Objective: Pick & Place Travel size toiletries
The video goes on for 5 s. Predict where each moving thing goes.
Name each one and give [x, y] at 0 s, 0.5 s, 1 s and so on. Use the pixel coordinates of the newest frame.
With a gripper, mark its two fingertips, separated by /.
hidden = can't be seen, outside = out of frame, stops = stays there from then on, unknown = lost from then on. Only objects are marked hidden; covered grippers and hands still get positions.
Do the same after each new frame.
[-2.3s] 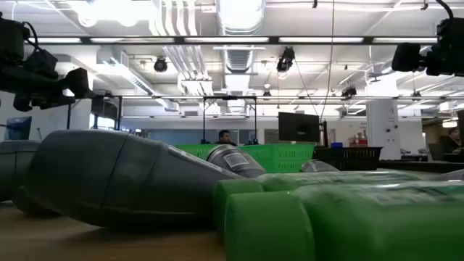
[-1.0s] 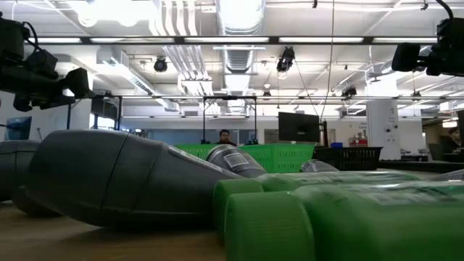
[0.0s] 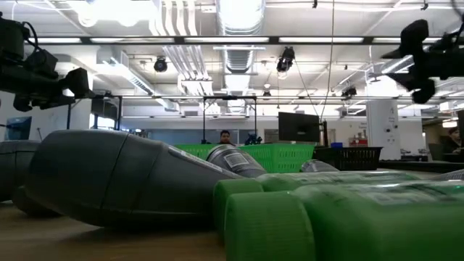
robot's right gripper: [380, 59]/[383, 75] outside/[375, 0] outside/[346, 10] outside/[326, 4] outside outside/[366, 4] outside/[437, 36] outside outside outside outside

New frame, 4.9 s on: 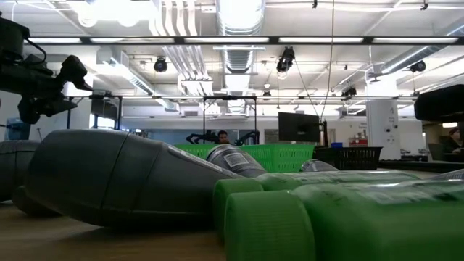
small silver toiletry tube: hidden hidden hidden hidden hidden [273, 111] [279, 141] [279, 144] hidden hidden hidden
robot's right gripper: outside outside outside outside [305, 93]/[305, 94] [264, 112]/[265, 112] [262, 139]/[262, 139] [262, 142]/[268, 144] [260, 123]/[274, 129] [293, 88]/[314, 98] [346, 87]/[388, 97]

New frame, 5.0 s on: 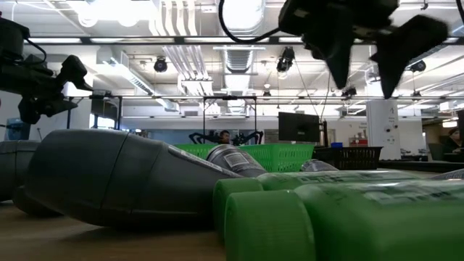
small dark toiletry tube: [455, 180] [455, 180] [455, 180] hidden hidden [373, 83] [339, 114] [341, 127] hidden hidden hidden
robot's right gripper: [346, 87]/[388, 97] [403, 119]/outside outside outside outside [366, 89]/[379, 90] [333, 119]/[342, 121] [338, 144]/[346, 144] [332, 142]/[351, 143] [321, 118]/[346, 125] [300, 135]/[341, 149]

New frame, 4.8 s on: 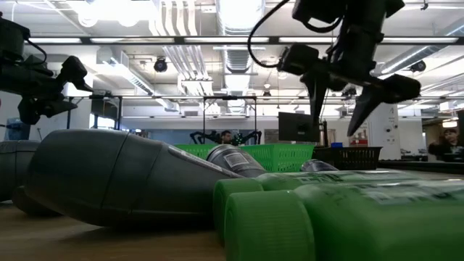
small dark toiletry tube: [322, 171] [322, 171] [322, 171] [355, 154] [341, 86] [341, 106] [352, 136] hidden hidden hidden hidden
robot's right gripper: [314, 127]/[346, 137] [282, 153]/[337, 167] [295, 185]/[343, 191] [329, 183]/[348, 184] [320, 90]/[331, 91] [327, 105]/[335, 104] [336, 136]/[345, 134] [325, 134]/[340, 131] [297, 106]/[316, 107] [236, 54]/[247, 72] [231, 17]/[240, 34]

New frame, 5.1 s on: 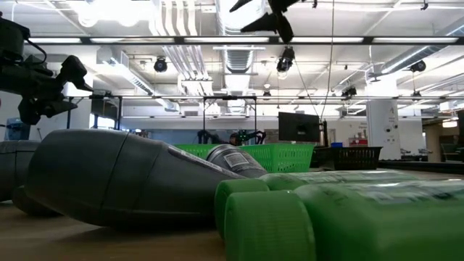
robot's left gripper: [75, 109]/[92, 95] [42, 109]/[47, 86] outside stops
robot's right gripper: [231, 11]/[240, 29] [232, 1]/[243, 19] outside/[245, 19] outside outside outside outside outside [395, 42]/[415, 39] [400, 79]/[426, 73] [400, 85]/[427, 79]

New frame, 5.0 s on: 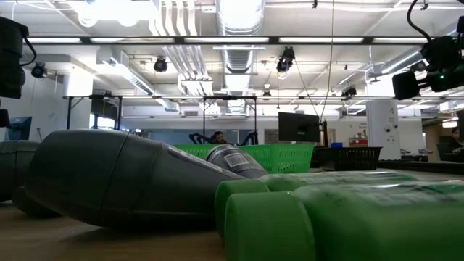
robot's left gripper: outside outside outside outside [30, 94]/[14, 70] [84, 79]/[97, 63] [132, 69]/[142, 61] [151, 82]/[150, 74] [115, 105]/[127, 94] [94, 113]/[103, 104] [72, 105]/[86, 88]

